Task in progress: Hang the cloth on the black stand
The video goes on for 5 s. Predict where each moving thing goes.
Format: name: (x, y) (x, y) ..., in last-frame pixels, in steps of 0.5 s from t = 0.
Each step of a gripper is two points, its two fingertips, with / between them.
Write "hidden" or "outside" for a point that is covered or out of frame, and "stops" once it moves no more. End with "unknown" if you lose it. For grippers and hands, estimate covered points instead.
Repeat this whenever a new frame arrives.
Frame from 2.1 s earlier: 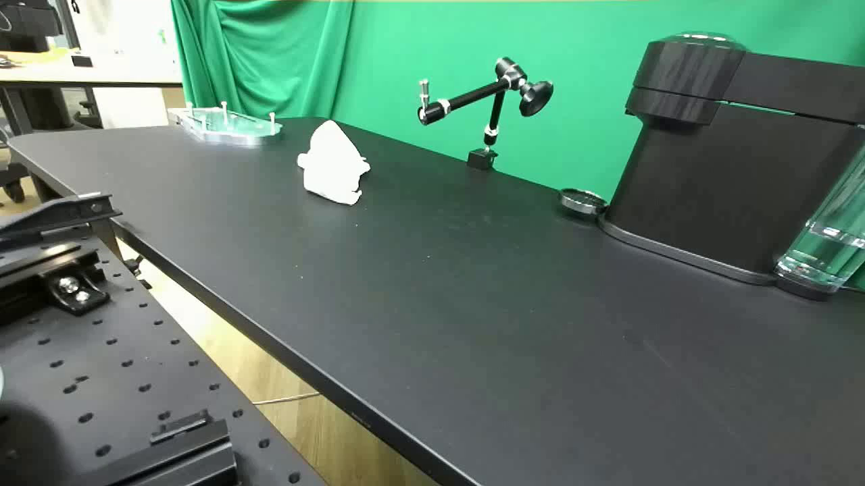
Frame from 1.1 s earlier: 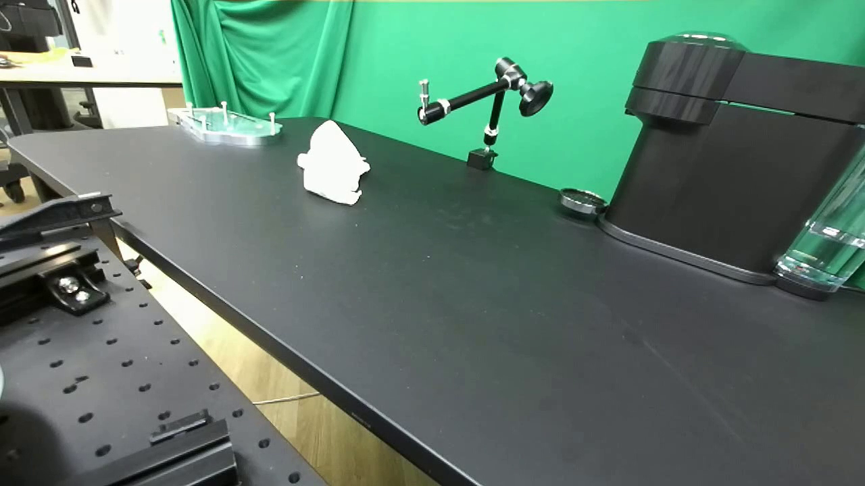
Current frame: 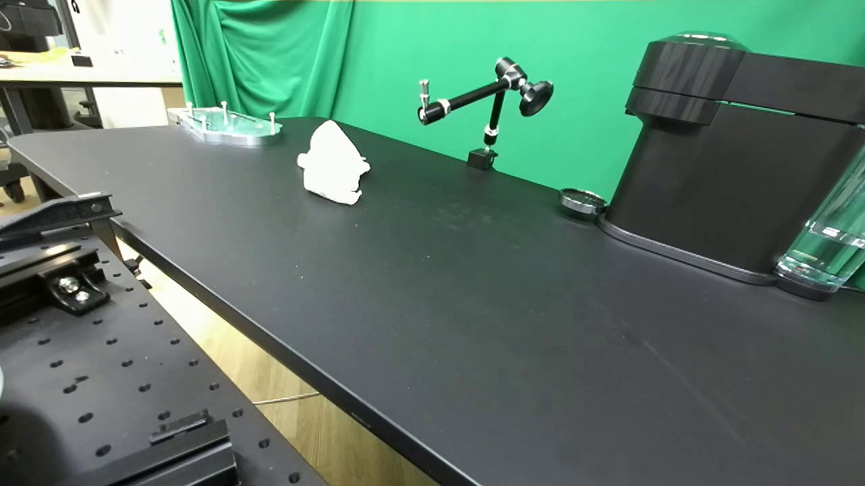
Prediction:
white cloth: (333, 163) (333, 163) (333, 163) (333, 164) (333, 165) (334, 158) (358, 125) (393, 96) (416, 92) (417, 97) (418, 104)
gripper: outside (375, 25)/(312, 12) (378, 101)/(324, 97) (372, 125)/(325, 125) (354, 143)/(332, 141) (339, 131)/(339, 131) (372, 83)/(371, 83) (423, 35)/(422, 35) (449, 44)/(448, 44) (453, 59)/(452, 59) (447, 81)/(446, 81)

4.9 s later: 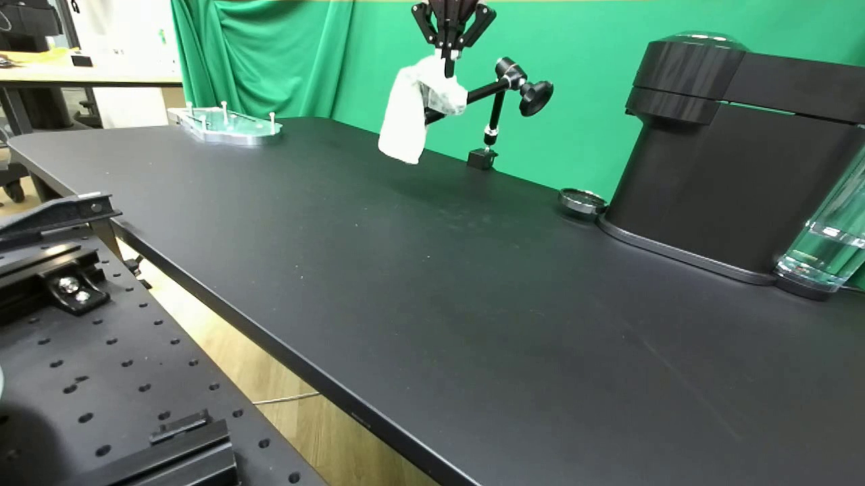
white cloth: (418, 104) (418, 107) (423, 105) (424, 106) (424, 107) (423, 105) (424, 103) (423, 110) (420, 117) (412, 143) (406, 165)
gripper: (448, 79)/(447, 79) (449, 80)/(448, 80) (465, 74)/(464, 74) (479, 81)/(473, 79) (489, 83)/(462, 74) (478, 89)/(465, 85) (471, 103)/(468, 101) (467, 98)/(444, 88) (478, 62)/(437, 46) (462, 66)/(419, 51) (437, 71)/(384, 64)

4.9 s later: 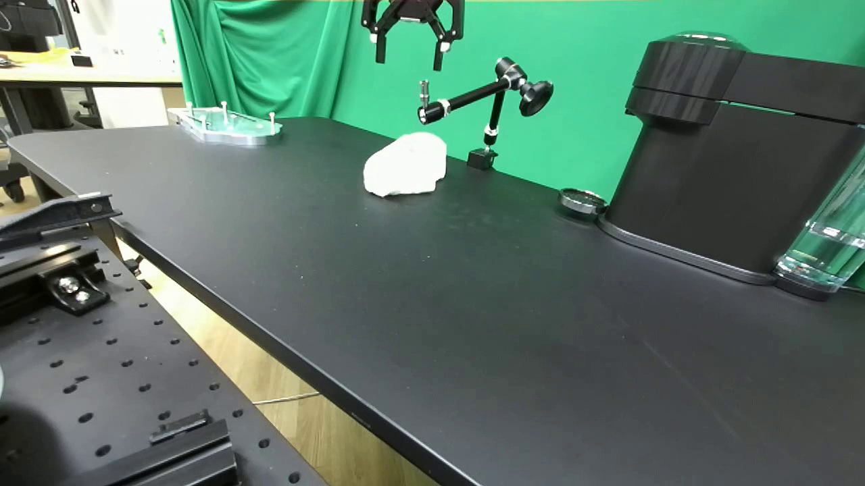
white cloth: (406, 165) (406, 165) (406, 165) (406, 165) (406, 165) (406, 165) (407, 166) (405, 166) (404, 158) (408, 129) (429, 106)
gripper: (436, 72)/(384, 64) (439, 68)/(388, 62) (439, 68)/(387, 63) (466, 68)/(416, 76) (441, 115)/(401, 122) (434, 133)/(399, 141) (425, 144)/(406, 148) (411, 144)/(410, 144) (408, 131)/(407, 131) (416, 78)/(416, 78) (450, 21)/(450, 21)

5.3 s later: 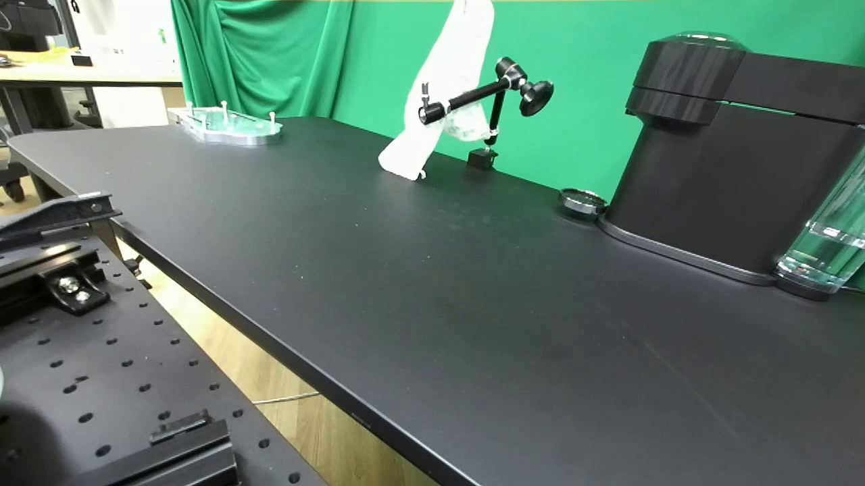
white cloth: (441, 93) (457, 81) (465, 87) (461, 101) (453, 116) (447, 128) (444, 134) (441, 135) (437, 137) stops
gripper: outside outside (529, 24)/(528, 24) (511, 41)/(510, 42) (510, 48)/(509, 48) (502, 86)/(501, 87) (491, 124)/(491, 124) (482, 148)/(482, 148) (472, 179)/(467, 178) (474, 155)/(453, 150) (462, 125)/(421, 118)

